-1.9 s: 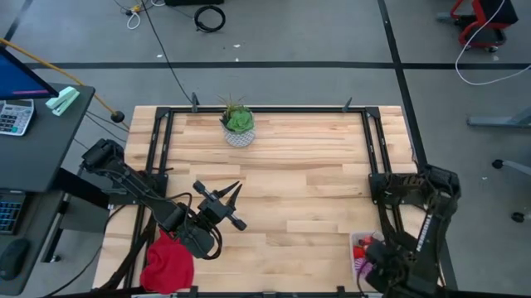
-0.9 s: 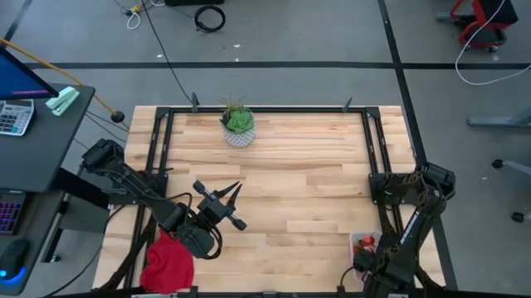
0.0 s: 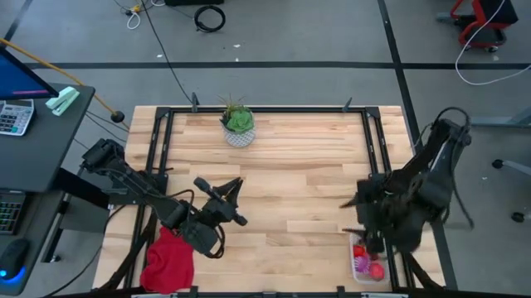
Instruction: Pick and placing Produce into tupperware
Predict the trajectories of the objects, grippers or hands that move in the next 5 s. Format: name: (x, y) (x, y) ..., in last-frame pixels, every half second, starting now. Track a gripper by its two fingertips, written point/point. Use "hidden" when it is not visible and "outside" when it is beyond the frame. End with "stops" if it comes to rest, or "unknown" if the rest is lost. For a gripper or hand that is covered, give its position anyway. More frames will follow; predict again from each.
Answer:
robot's left gripper: (240, 179)/(242, 181) (227, 160)/(229, 163) (214, 162)/(216, 164) (229, 165)/(232, 167) (230, 169)/(233, 171) (231, 174)/(234, 176) (216, 172)/(219, 174) (202, 171)/(204, 174) (235, 201)/(234, 206) (232, 187)/(231, 191) (198, 175)/(196, 179)
robot's right gripper: (343, 228)/(341, 207) (343, 222)/(331, 205) (336, 210)/(326, 196) (329, 193)/(323, 179) (323, 178)/(321, 165) stops

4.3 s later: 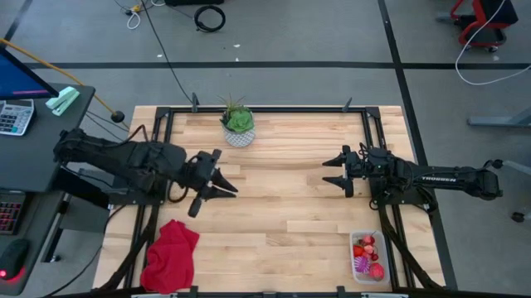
robot's left gripper: (238, 192)/(236, 197) (213, 181)/(211, 185) (189, 183)/(187, 186) (198, 194)/(195, 198) stops

